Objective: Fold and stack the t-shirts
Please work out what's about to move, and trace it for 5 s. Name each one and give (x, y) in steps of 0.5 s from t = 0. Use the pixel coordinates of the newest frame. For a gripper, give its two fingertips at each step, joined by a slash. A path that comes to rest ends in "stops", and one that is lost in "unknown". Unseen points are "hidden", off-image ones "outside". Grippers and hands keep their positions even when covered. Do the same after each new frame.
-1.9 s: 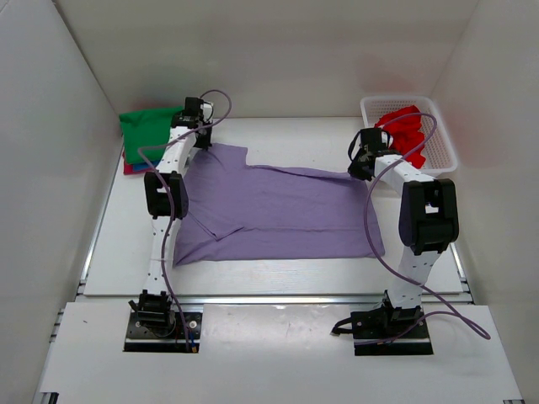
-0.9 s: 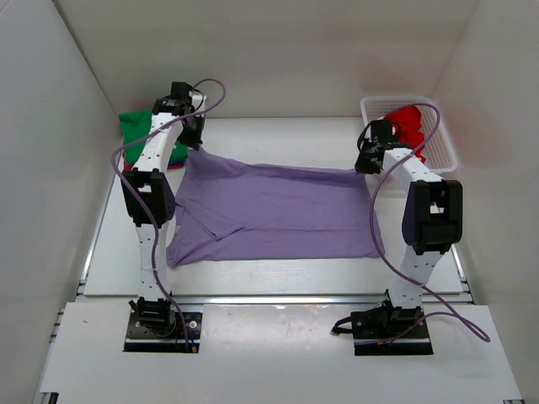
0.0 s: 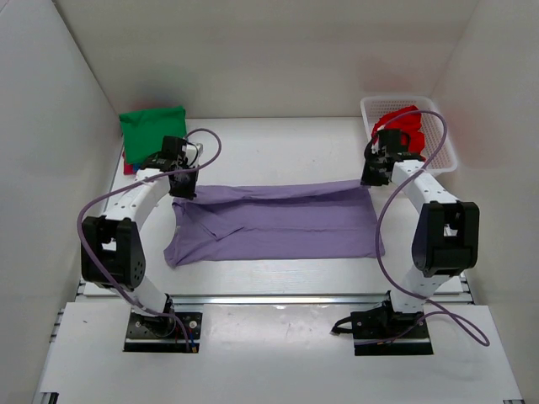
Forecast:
purple t-shirt: (275, 222) (275, 225) (275, 227) (276, 228) (276, 230) (276, 231) (276, 231) (276, 231) (277, 227) (279, 219) (284, 211)
robot's left gripper: (192, 196)/(192, 196) (189, 207)/(189, 207) (188, 221)/(188, 221) (189, 229)/(189, 229) (192, 242)/(192, 242) (184, 239)/(197, 241) (199, 244)/(209, 244) (204, 229)/(213, 228) (209, 216)/(217, 215) (226, 189)/(234, 188) (250, 164)/(258, 163)
robot's right gripper: (363, 182)/(365, 183) (365, 201)/(367, 201) (366, 213)/(367, 213) (366, 220)/(367, 221) (367, 224)/(369, 224) (357, 220)/(374, 222) (339, 208)/(355, 209) (336, 223)/(352, 225) (329, 232)/(345, 235) (320, 241)/(336, 242) (302, 247)/(318, 248)

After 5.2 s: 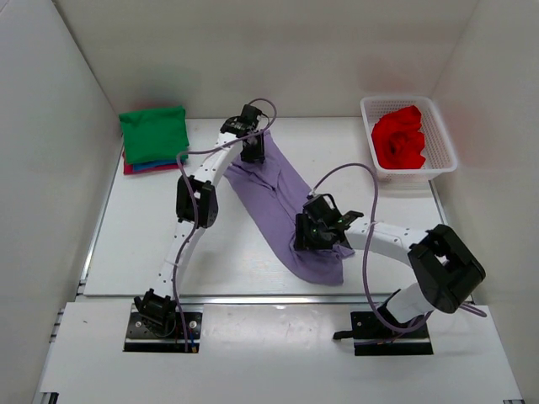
purple t-shirt: (286, 209) (274, 216) (271, 219) (272, 220) (272, 220) (275, 218) (274, 215) (271, 212) stops
robot's left gripper: (255, 163)/(263, 162) (257, 160)/(265, 158) (259, 154)/(266, 152) (246, 144)/(255, 141) (239, 155)/(249, 153) (235, 163)/(245, 162) (236, 152)/(244, 149) (228, 132)/(238, 129) (191, 176)/(206, 176) (226, 279)/(239, 278) (249, 283)/(262, 282)
robot's right gripper: (296, 250)/(312, 250) (266, 263)/(282, 263) (277, 257)/(293, 253) (290, 233)/(302, 229) (275, 197)/(286, 193) (269, 195)/(282, 191) (270, 190)/(283, 187) (276, 181)/(299, 174) (317, 223)/(340, 220) (321, 266)/(336, 267) (315, 270)/(330, 273)

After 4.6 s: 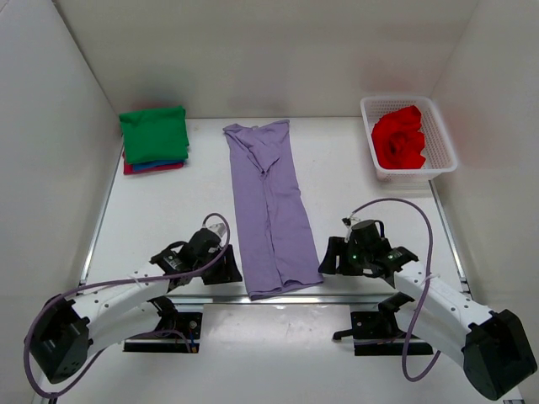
purple t-shirt: (270, 211) (270, 211) (270, 211) (270, 214) (269, 204) (268, 195) (269, 191) (269, 187) stops
robot's left gripper: (228, 280)/(242, 278) (250, 283)/(262, 282) (253, 295)/(262, 294) (247, 299)/(247, 299) (242, 280)/(242, 280) (241, 243)/(241, 243) (240, 229)/(240, 229) (241, 214)/(241, 214) (243, 210)/(243, 210) (239, 200)/(245, 196) (238, 186)/(245, 183)
robot's right gripper: (320, 269)/(335, 270) (315, 270)/(330, 273) (315, 278)/(323, 279) (313, 289)/(315, 289) (305, 276)/(306, 276) (305, 230)/(307, 230) (305, 215)/(307, 215) (301, 195)/(302, 195) (302, 191)/(303, 192) (296, 183)/(303, 184) (299, 179)/(310, 178)

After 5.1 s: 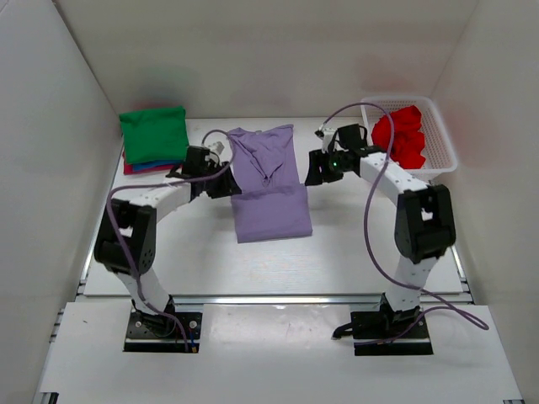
purple t-shirt: (268, 184) (268, 184) (268, 184) (268, 184) (268, 184) (268, 184) (268, 184) (266, 194) (267, 224) (265, 239) (264, 235)
robot's left gripper: (234, 194)/(242, 192) (233, 231)/(242, 236) (231, 238)/(241, 240) (235, 247)/(246, 244) (234, 242)/(244, 237) (239, 235)/(248, 230) (242, 236)/(245, 234) (242, 242)/(242, 242) (234, 275)/(234, 275) (223, 287)/(223, 287) (223, 279)/(223, 279)
robot's right gripper: (305, 184)/(316, 181) (306, 228)/(316, 218) (308, 226)/(316, 220) (301, 231)/(312, 232) (300, 233)/(311, 236) (301, 233)/(311, 237) (301, 229)/(309, 232) (303, 239)/(305, 239) (306, 278)/(307, 279) (304, 295)/(305, 295) (306, 276)/(307, 277)

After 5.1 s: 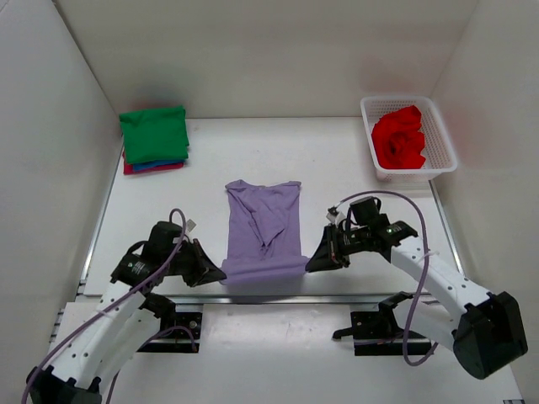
purple t-shirt: (264, 234) (265, 226) (265, 223) (265, 221) (265, 219) (269, 214) stops
robot's left gripper: (225, 275)/(225, 275) (228, 243)/(228, 243) (230, 224)/(230, 224) (230, 213)/(230, 213) (230, 209)/(231, 208) (231, 199)/(234, 193) (224, 179)/(230, 173) (243, 201)/(249, 196) (238, 196)/(244, 191) (224, 197)/(232, 193) (227, 223)/(241, 220)
robot's right gripper: (306, 268)/(308, 269) (306, 237)/(307, 237) (303, 218)/(304, 219) (301, 204)/(302, 205) (297, 196)/(298, 197) (294, 182)/(296, 184) (297, 168)/(302, 172) (292, 180)/(295, 181) (295, 191)/(300, 192) (302, 186)/(315, 187) (304, 197)/(320, 198)

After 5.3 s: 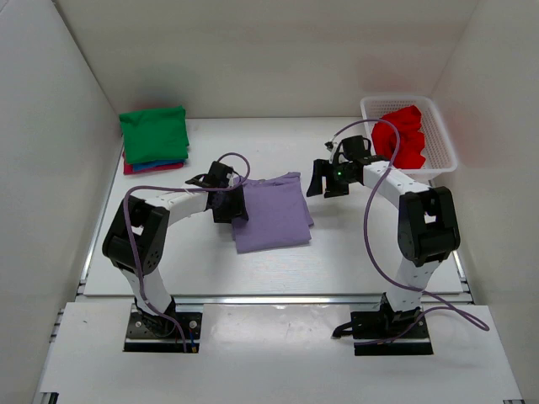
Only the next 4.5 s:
purple t-shirt: (269, 213) (269, 213) (266, 211) (238, 186) (208, 159) (178, 133) (166, 132) (155, 132) (149, 131) (149, 131)
robot's left gripper: (232, 221)/(247, 218) (237, 217)/(252, 215) (242, 210)/(242, 210) (216, 161)/(216, 161) (195, 116)/(195, 116) (165, 112)/(165, 112) (121, 114)/(121, 114) (119, 133)/(137, 125) (80, 94)/(108, 81) (128, 151)/(158, 143)
robot's right gripper: (308, 195)/(324, 196) (311, 196)/(327, 198) (314, 195)/(329, 197) (311, 181)/(325, 182) (309, 177)/(323, 177) (305, 175)/(318, 175) (297, 175)/(310, 175) (294, 177)/(310, 177) (303, 185)/(329, 184) (327, 194)/(356, 195)

